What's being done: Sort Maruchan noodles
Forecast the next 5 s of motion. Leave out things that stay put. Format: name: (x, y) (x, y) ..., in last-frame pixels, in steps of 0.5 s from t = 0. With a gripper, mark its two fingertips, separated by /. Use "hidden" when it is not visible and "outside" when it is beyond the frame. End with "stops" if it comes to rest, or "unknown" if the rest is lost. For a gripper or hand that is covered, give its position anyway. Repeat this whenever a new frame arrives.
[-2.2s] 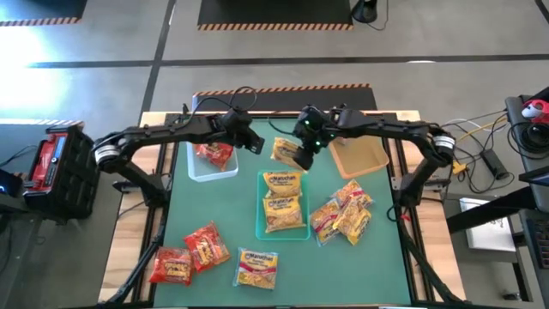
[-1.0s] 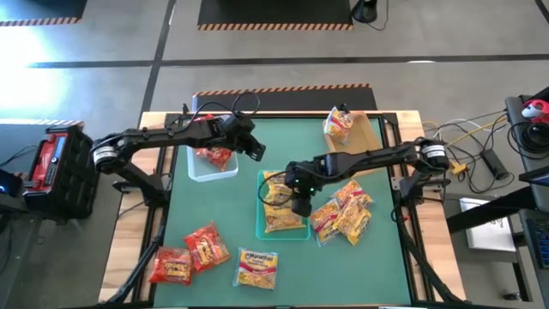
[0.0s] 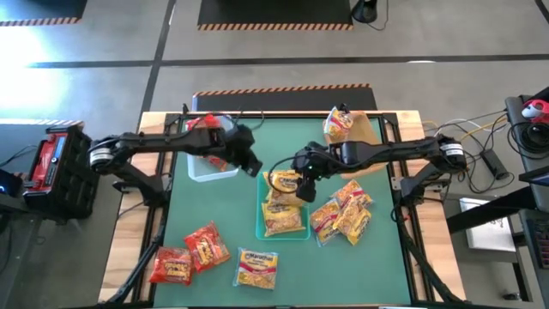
red Maruchan noodle packet: (207, 246) (207, 246) (207, 246) (206, 246) (206, 245) (205, 244) (212, 237) (221, 229) (225, 225) (231, 220) (236, 217)
robot's left gripper: (254, 164)/(256, 165) (226, 214)/(228, 215) (201, 250)/(203, 251) (203, 246)/(205, 247) (205, 247)/(207, 248) (206, 244)/(207, 245) (225, 225)/(224, 228) (222, 228)/(225, 228) (218, 233)/(221, 233) (226, 222)/(227, 224) (222, 221)/(224, 222)
robot's right gripper: (294, 181)/(297, 170) (288, 175)/(291, 164) (286, 177)/(291, 168) (284, 182)/(289, 173) (284, 183)/(289, 175) (285, 184)/(289, 174) (285, 182)/(289, 172) (285, 177)/(289, 167) (285, 176)/(289, 166) (285, 176)/(289, 166) (276, 174)/(281, 165)

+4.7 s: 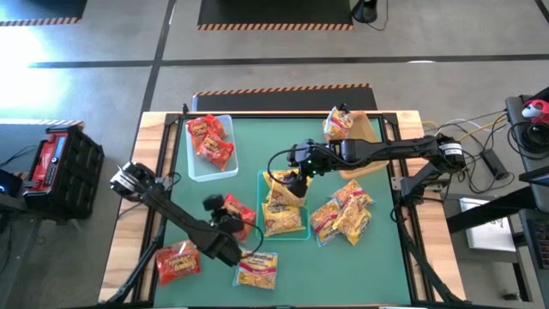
robot's left gripper: (230, 212)/(231, 214) (226, 227)/(229, 227) (229, 226)/(231, 227) (233, 222)/(235, 222) (230, 226)/(232, 226) stops
robot's right gripper: (285, 176)/(289, 167) (264, 180)/(268, 172) (257, 187)/(262, 179) (257, 188)/(262, 181) (250, 199)/(254, 192) (244, 203)/(248, 194) (239, 207)/(242, 198) (237, 201)/(241, 192) (244, 208)/(246, 200) (243, 215)/(245, 207) (243, 216)/(245, 209)

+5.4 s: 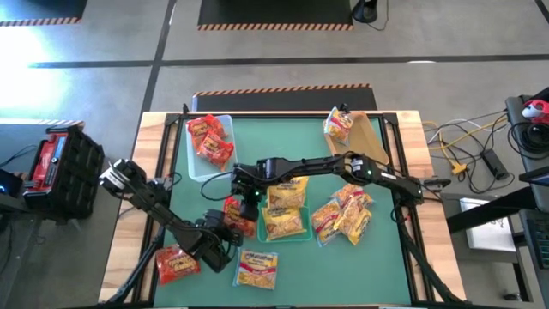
red Maruchan noodle packet: (238, 218) (230, 193) (222, 169) (214, 144) (212, 157) stops
red Maruchan noodle packet: (178, 263) (178, 263) (178, 263) (178, 263) (178, 263) (178, 263) (178, 263) (178, 261) (183, 260) (187, 265) (188, 267)
robot's left gripper: (230, 227)/(232, 228) (234, 231)/(236, 231) (231, 233)/(233, 233) (228, 226)/(230, 226) (228, 223)/(230, 223) (229, 229)/(231, 229) (206, 251)/(207, 252) (164, 273)/(166, 274) (169, 266)/(172, 266) (203, 271)/(205, 272) (187, 264)/(189, 265)
robot's right gripper: (244, 213)/(245, 211) (244, 204)/(244, 204) (242, 178)/(242, 178) (225, 146)/(225, 146) (228, 152)/(229, 148) (240, 151)/(241, 144) (268, 182)/(268, 175) (287, 204)/(289, 197) (288, 211)/(290, 206) (290, 214)/(291, 209) (299, 223)/(300, 218)

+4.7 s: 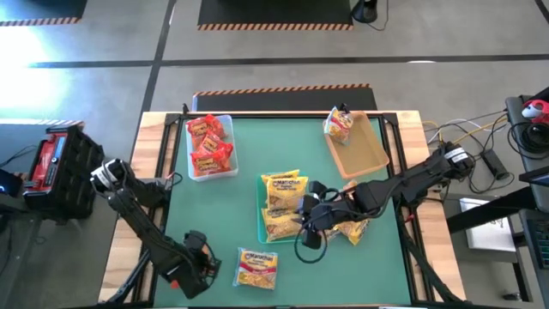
red Maruchan noodle packet: (187, 267) (188, 267) (207, 255) (230, 239) (229, 241) (228, 243) (223, 249) (222, 252) (238, 238) (245, 229) (244, 230)
yellow noodle packet with pink stripe: (256, 269) (256, 269) (256, 269) (256, 269) (256, 269) (256, 269) (256, 269) (256, 269) (278, 264) (284, 263) (284, 263)
robot's left gripper: (202, 260)/(204, 261) (189, 266)/(190, 267) (200, 268)/(203, 269) (240, 234)/(242, 234) (221, 235)/(222, 238) (224, 242)/(223, 244) (216, 248)/(217, 250) (218, 250)/(220, 251) (243, 240)/(245, 241) (250, 227)/(252, 228) (253, 235)/(255, 237)
robot's right gripper: (293, 219)/(294, 213) (300, 224)/(300, 220) (300, 224)/(300, 220) (300, 225)/(300, 221) (301, 228)/(302, 223) (301, 228)/(302, 223) (301, 228)/(302, 223) (302, 230)/(303, 226) (304, 235)/(304, 230) (301, 237)/(301, 233) (303, 243)/(303, 239)

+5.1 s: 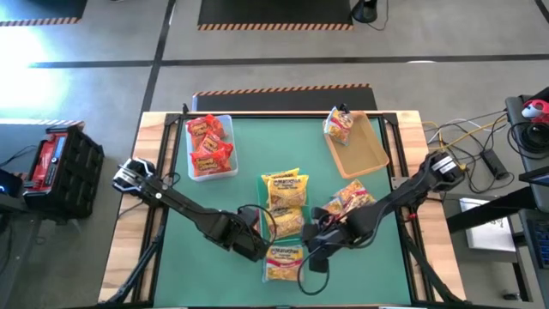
yellow Maruchan noodle packet: (287, 191) (286, 190) (279, 175) (275, 165) stops
yellow Maruchan noodle packet: (282, 185) (280, 183) (273, 170) (269, 161) stops
yellow Maruchan noodle packet: (286, 221) (285, 220) (279, 205) (275, 194) (274, 190) stops
green plastic tray: (285, 206) (283, 204) (277, 190) (275, 180) stops
robot's left gripper: (252, 237)/(254, 238) (250, 242)/(252, 243) (249, 242)/(251, 243) (246, 237)/(247, 238) (234, 239)/(236, 240) (247, 254)/(249, 255) (250, 251)/(252, 252) (245, 253)/(247, 254) (242, 252)/(243, 253) (244, 251)/(246, 252) (248, 251)/(250, 252)
robot's right gripper: (303, 245)/(303, 241) (302, 243)/(302, 239) (292, 224)/(292, 220) (285, 210)/(285, 206) (284, 229)/(284, 225) (284, 231)/(285, 227) (276, 236)/(278, 227) (271, 233)/(274, 225) (274, 227)/(278, 221) (272, 222)/(276, 216) (272, 229)/(276, 223)

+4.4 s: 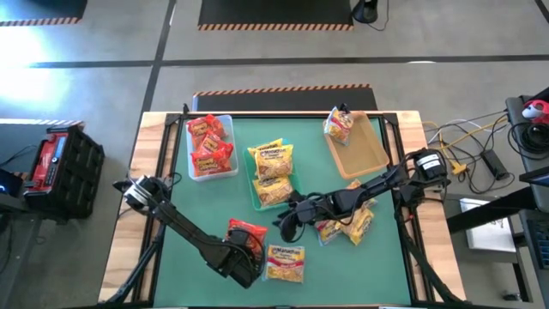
robot's left gripper: (243, 251)/(245, 252) (248, 251)/(250, 252) (248, 251)/(250, 252) (247, 252)/(249, 253) (245, 255)/(247, 256) (241, 262)/(243, 263) (241, 261)/(243, 262) (242, 260)/(244, 260) (242, 260)/(244, 260) (241, 259)/(243, 259) (233, 266)/(235, 267)
robot's right gripper: (273, 222)/(277, 216) (273, 227)/(277, 220) (268, 235)/(272, 229) (256, 239)/(259, 232) (255, 237)/(259, 230) (256, 237)/(259, 230) (254, 236)/(257, 229) (254, 243)/(256, 236) stops

